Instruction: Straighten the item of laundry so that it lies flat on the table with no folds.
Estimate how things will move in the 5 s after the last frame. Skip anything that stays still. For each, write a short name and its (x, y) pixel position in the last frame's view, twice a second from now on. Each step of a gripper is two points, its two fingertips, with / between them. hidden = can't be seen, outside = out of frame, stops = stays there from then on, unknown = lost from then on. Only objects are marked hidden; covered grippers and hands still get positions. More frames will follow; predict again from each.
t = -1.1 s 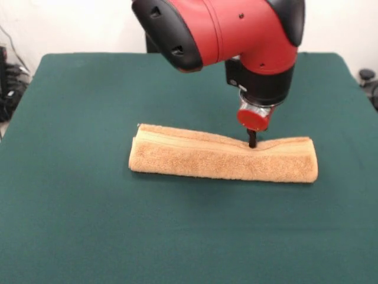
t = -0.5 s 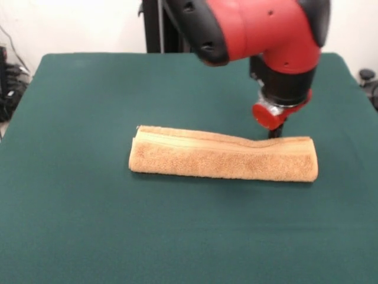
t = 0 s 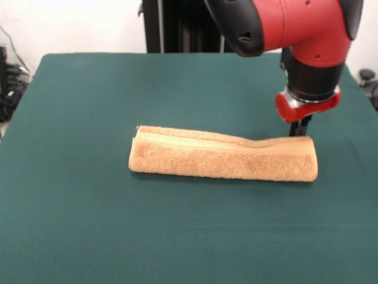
gripper: (298, 139)/(298, 139) (283, 139)/(283, 139) (278, 142)/(278, 142) (305, 120)/(305, 120) (310, 90)/(310, 90) (315, 74)/(295, 74) (314, 70)/(293, 71) (306, 70)/(288, 72) (298, 75)/(285, 80) (298, 85)/(292, 94) (304, 87)/(307, 97)

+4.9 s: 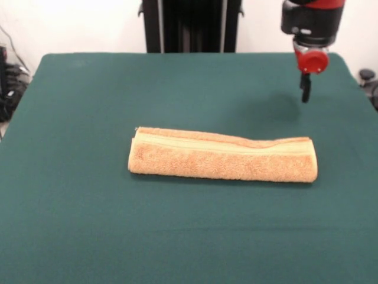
gripper: (302, 87)/(303, 97) (315, 85)/(319, 96) (332, 80)/(337, 90) (336, 78)/(340, 88) (330, 80)/(332, 91) (316, 81)/(316, 93) (312, 80)/(312, 91) (319, 63)/(321, 74) (324, 34)/(328, 44) (325, 20)/(322, 30) (321, 20)/(307, 26)

